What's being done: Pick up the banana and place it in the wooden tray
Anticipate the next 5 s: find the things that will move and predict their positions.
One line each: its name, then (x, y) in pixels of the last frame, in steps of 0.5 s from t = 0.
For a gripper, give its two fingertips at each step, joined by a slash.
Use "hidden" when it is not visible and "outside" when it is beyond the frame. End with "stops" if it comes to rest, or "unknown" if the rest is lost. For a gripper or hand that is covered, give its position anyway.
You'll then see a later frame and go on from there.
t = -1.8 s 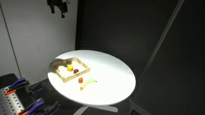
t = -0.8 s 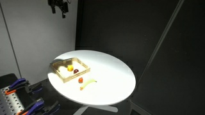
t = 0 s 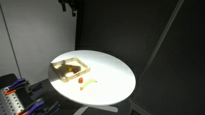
gripper: (74, 16)/(65, 12) (81, 21)/(72, 16) (86, 30)/(77, 24) (90, 39)/(82, 34) (93, 49)/(85, 44) (94, 55)/(86, 50) (95, 62)/(88, 57) (95, 70)/(90, 64) (93, 74)/(89, 68) (93, 75)/(88, 68) (92, 77)/(88, 70)

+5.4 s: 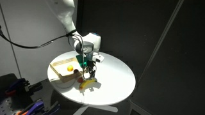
yellow banana: (87, 83) (87, 83) (87, 83) (87, 83) (87, 83) (88, 83) (89, 85) (91, 81) (88, 74) (81, 69) (76, 66)
gripper: (90, 80)/(87, 73) (91, 82)/(88, 75) (92, 83)/(88, 77) (92, 82)/(87, 76) (92, 83)/(87, 78) (92, 85)/(87, 80) (91, 85)/(89, 83) (93, 83)/(91, 81) (91, 76)/(89, 74) (83, 69)/(81, 68) (76, 66)/(74, 65)

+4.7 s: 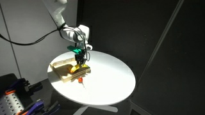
yellow banana: (79, 67) (75, 65) (71, 64) (71, 63) (70, 63) (70, 63) (70, 63) (69, 62) (68, 62) (66, 64) (65, 65)
gripper: (81, 68)/(78, 66) (75, 66)/(72, 64) (72, 64)/(70, 63) (72, 64)/(70, 62) (72, 64)/(70, 62) (72, 64)/(70, 62) (72, 64)/(70, 62) (71, 62)/(69, 61) (69, 63)/(67, 61) stops

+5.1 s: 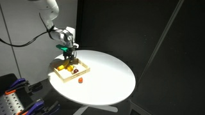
gripper: (70, 63)/(66, 61) (71, 63)/(66, 60) (73, 60)/(68, 58) (73, 57)/(69, 55) (74, 54)/(70, 52) (74, 52)/(70, 49) (74, 50)/(68, 47) (73, 47)/(66, 44) (70, 44)/(62, 41) (68, 41)/(61, 38) (67, 41)/(60, 37)

